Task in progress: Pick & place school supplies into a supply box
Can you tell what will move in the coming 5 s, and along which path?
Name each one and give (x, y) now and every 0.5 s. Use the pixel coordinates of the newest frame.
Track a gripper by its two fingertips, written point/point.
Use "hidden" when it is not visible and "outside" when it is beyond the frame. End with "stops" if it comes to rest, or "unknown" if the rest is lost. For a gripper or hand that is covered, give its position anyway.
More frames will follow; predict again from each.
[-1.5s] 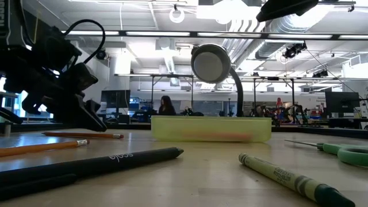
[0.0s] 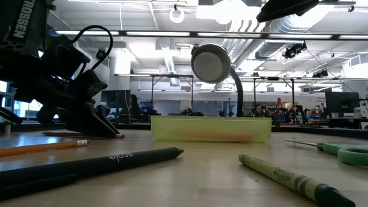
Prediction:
orange pencil: (85, 135) (90, 135) (95, 134) (105, 126) (138, 90) (198, 100) (203, 114) (208, 134) stops
robot's left gripper: (115, 144)/(110, 145) (121, 146)/(120, 146) (145, 134)/(144, 134) (141, 125)/(141, 125) (175, 71)/(175, 71) (239, 99)/(239, 99) (248, 112)/(248, 111) (250, 108)/(251, 106) (251, 68)/(249, 58) (187, 61)/(185, 47) (138, 38)/(136, 24)
robot's right gripper: (262, 13)/(259, 18) (262, 13)/(259, 18) (263, 13)/(260, 18) (264, 13)/(261, 18) (266, 13)/(261, 18) (265, 9)/(261, 15) (269, 9)/(263, 16) (269, 9)/(263, 16) (269, 9)/(264, 16) (269, 10)/(264, 16) (271, 14)/(265, 19)

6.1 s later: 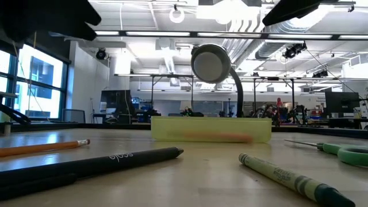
robot's left gripper: (93, 36)/(97, 19) (77, 87)/(81, 79) (78, 125)/(87, 120) (76, 128)/(85, 124) (84, 139)/(95, 138) (83, 140)/(94, 138) (79, 146)/(91, 144) (80, 155)/(91, 154) (81, 156)/(91, 156) (90, 156)/(101, 157) (91, 158)/(103, 158)
robot's right gripper: (272, 16)/(266, 21) (272, 17)/(266, 22) (272, 17)/(266, 22) (271, 17)/(266, 22) (272, 17)/(266, 22) (270, 18)/(265, 22) (274, 18)/(267, 23) (284, 17)/(275, 23) stops

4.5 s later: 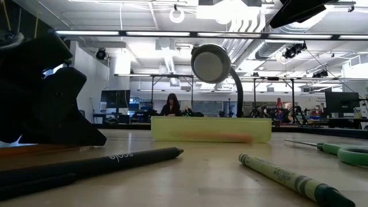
orange pencil: (40, 148) (42, 148) (40, 148) (51, 151) (118, 105) (174, 74) (188, 99) (202, 124) (207, 135) stops
robot's left gripper: (90, 156)/(101, 157) (91, 158)/(103, 158) (94, 159)/(102, 160) (119, 144)/(121, 144) (152, 81)/(153, 81) (227, 91)/(229, 91) (236, 129)/(239, 129) (246, 112)/(254, 111) (247, 53)/(253, 45) outside (126, 21)/(136, 6)
robot's right gripper: (283, 16)/(274, 23) (283, 16)/(274, 23) (283, 16)/(274, 23) (283, 17)/(274, 23) (283, 17)/(274, 23) (284, 17)/(275, 23) (286, 22)/(277, 27) (284, 22)/(275, 27) (294, 32)/(284, 37) (321, 20)/(310, 26) (323, 13)/(312, 20)

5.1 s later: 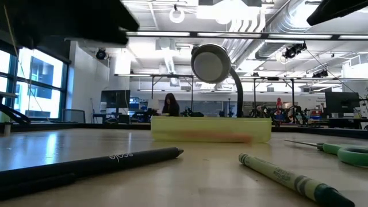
robot's left gripper: (128, 41)/(138, 26) (145, 124)/(160, 114) (176, 74)/(194, 58) outside outside (124, 67)/(143, 51) (128, 132)/(148, 129) (123, 150)/(143, 148) (115, 167)/(137, 165) (121, 166)/(142, 164) (126, 160)/(147, 158)
robot's right gripper: (323, 13)/(312, 20) (324, 11)/(313, 18) outside outside outside outside outside outside outside outside outside

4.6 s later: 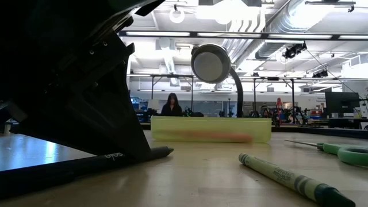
black pen: (76, 168) (76, 168) (79, 168) (81, 168) (82, 168) (93, 162) (148, 148) (152, 147) (150, 146) (149, 146) (164, 136)
robot's left gripper: (121, 166)/(142, 163) (127, 159)/(147, 157) (140, 159)/(163, 154) (147, 161)/(170, 155) (148, 173)/(169, 172) (161, 164)/(164, 164) (188, 150)/(194, 151) (168, 150)/(184, 154) (163, 160)/(175, 163) (165, 166)/(169, 167) (204, 117)/(207, 118)

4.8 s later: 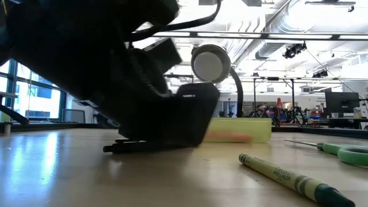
black pen: (149, 146) (186, 121) (214, 107) (211, 132) (210, 132) (210, 132) (210, 132) (210, 132) (210, 132) (210, 132) (207, 131)
robot's left gripper: (180, 150)/(183, 151) (220, 72)/(223, 73) (238, 110)/(241, 111) (233, 119)/(239, 120) (240, 102)/(249, 103) (229, 46)/(238, 45) outside outside stops
robot's right gripper: outside outside outside outside outside outside outside outside outside/(364, 94) outside outside

